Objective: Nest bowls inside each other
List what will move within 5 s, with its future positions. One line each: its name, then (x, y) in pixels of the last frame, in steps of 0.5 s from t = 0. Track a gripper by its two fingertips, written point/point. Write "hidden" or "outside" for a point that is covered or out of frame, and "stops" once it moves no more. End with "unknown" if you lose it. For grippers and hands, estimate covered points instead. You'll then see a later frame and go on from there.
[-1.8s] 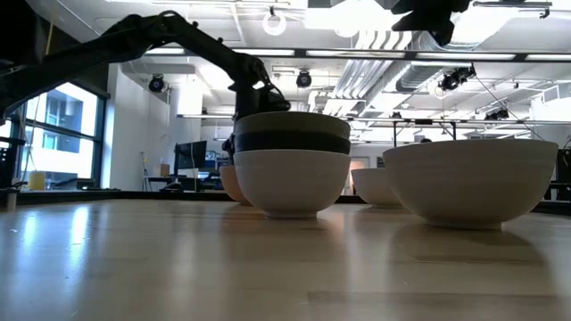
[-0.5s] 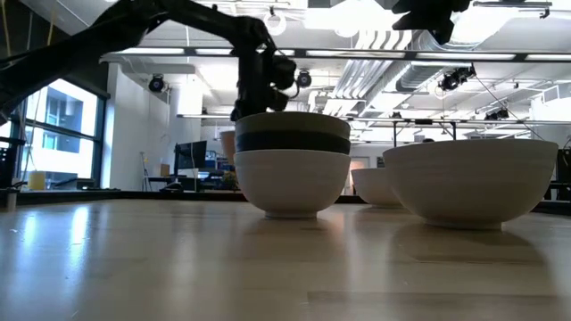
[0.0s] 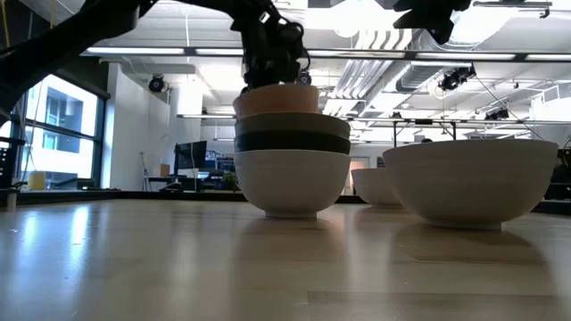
peach bowl: (277, 110) (289, 80) (296, 71) (299, 69) (293, 83) (283, 96) (283, 89) (285, 87) (290, 92) (293, 110) (292, 123)
robot's left gripper: (266, 119)/(266, 119) (276, 99)/(276, 99) (282, 90)/(282, 90) (283, 88)/(283, 88) (277, 98)/(277, 98) (270, 108)/(270, 108) (271, 107)/(271, 107) (272, 107)/(272, 107) (276, 109)/(276, 109) (282, 119)/(282, 119) (278, 133)/(278, 133)
robot's right gripper: (393, 12)/(392, 26) (399, 22)/(397, 35) (423, 16)/(421, 29) outside/(439, 12) (444, 2)/(441, 16) (444, 2)/(441, 16) (443, 4)/(440, 17) (443, 4)/(440, 17) (442, 5)/(440, 18) (442, 11)/(440, 24) (440, 25)/(438, 39)

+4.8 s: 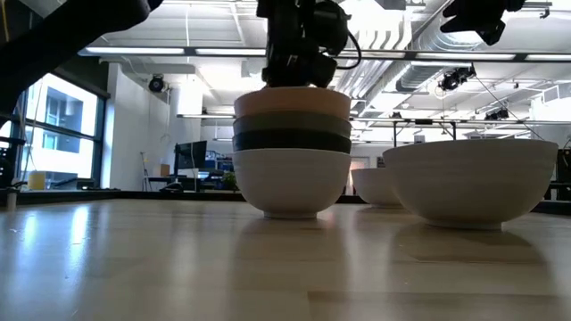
peach bowl: (293, 119) (292, 127) (291, 132) stops
robot's left gripper: (281, 129)/(281, 129) (278, 133)/(278, 133) (278, 134)/(280, 130) (287, 117)/(290, 111) (287, 45)/(292, 38) (235, 21)/(241, 16) (230, 26)/(234, 20) (225, 33)/(229, 28) stops
robot's right gripper: (442, 19)/(439, 32) (438, 23)/(436, 37) (437, 19)/(435, 33) (437, 27)/(436, 40) (443, 83)/(454, 90) (421, 117)/(434, 122) (417, 123)/(430, 126) (412, 152)/(424, 154) (413, 169)/(425, 170) stops

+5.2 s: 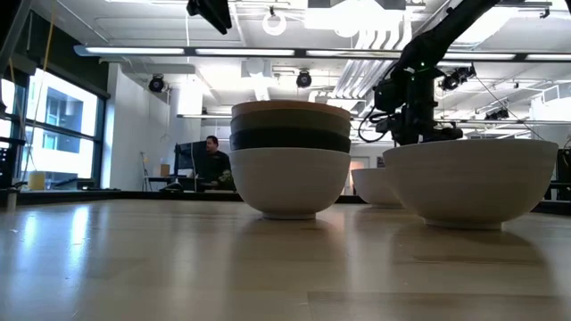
white bowl: (388, 187) (388, 187) (387, 187) (383, 177) (365, 128) (350, 85) (338, 52) (328, 34) (315, 25) (304, 32) (298, 55)
robot's left gripper: (225, 34)/(229, 29) (225, 34)/(229, 29) (225, 34)/(229, 29) (226, 33)/(230, 29) (226, 33)/(230, 29) (228, 32)/(232, 26) (220, 37)/(225, 34) (208, 40)/(214, 39) (198, 37)/(204, 35) (198, 33)/(204, 31) (183, 22)/(189, 20)
robot's right gripper: (411, 168)/(423, 170) (416, 183)/(428, 184) (418, 183)/(418, 183) (412, 175)/(412, 175) (392, 134)/(392, 134) (363, 90)/(363, 90) (353, 76)/(353, 76) (343, 60)/(343, 60) (335, 54)/(335, 54) (314, 62)/(314, 62) (318, 79)/(318, 79)

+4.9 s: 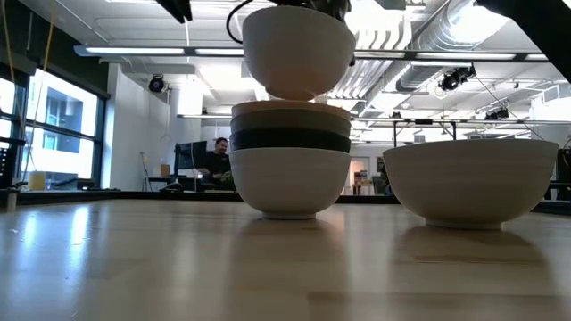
white bowl: (298, 53) (297, 71) (299, 96) (297, 106) (296, 113) stops
robot's right gripper: (318, 78)/(318, 78) (319, 90)/(319, 90) (319, 110)/(319, 110) (316, 118)/(316, 118) (312, 114)/(317, 119) (301, 105)/(310, 115) (325, 63)/(331, 76) (413, 79)/(419, 90) (453, 124)/(458, 131) (406, 87)/(409, 98) outside

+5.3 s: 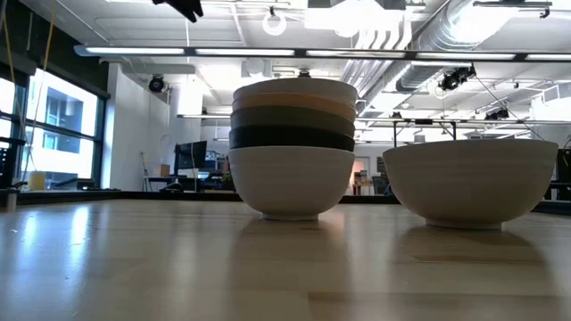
robot's right gripper: outside outside/(395, 4) (421, 47)/(423, 55) (452, 82)/(455, 90) (469, 102)/(470, 111) (479, 121)/(479, 129) (476, 136)/(477, 143) (464, 139)/(470, 145) (465, 162)/(471, 166) (464, 168)/(470, 170) (462, 168)/(465, 169)

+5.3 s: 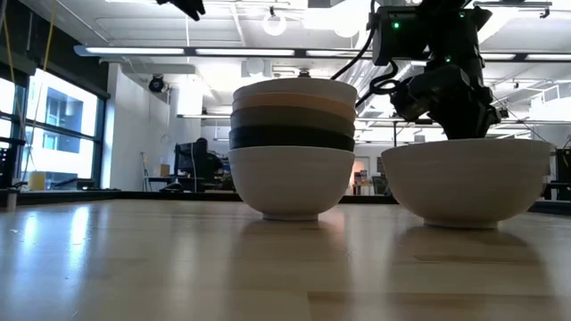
white bowl: (466, 181) (464, 179) (459, 123) (436, 35) (381, 10) (324, 15) (304, 34) (299, 55) (294, 74) (293, 88) (296, 99)
robot's right gripper: (463, 169)/(464, 169) (470, 167)/(471, 167) (469, 123)/(469, 123) (454, 52)/(454, 52) (412, 33)/(412, 33) (348, 35)/(348, 35) (338, 56)/(338, 56) (334, 74)/(334, 74) (329, 88)/(329, 88) (331, 93)/(331, 93) (330, 107)/(330, 107)

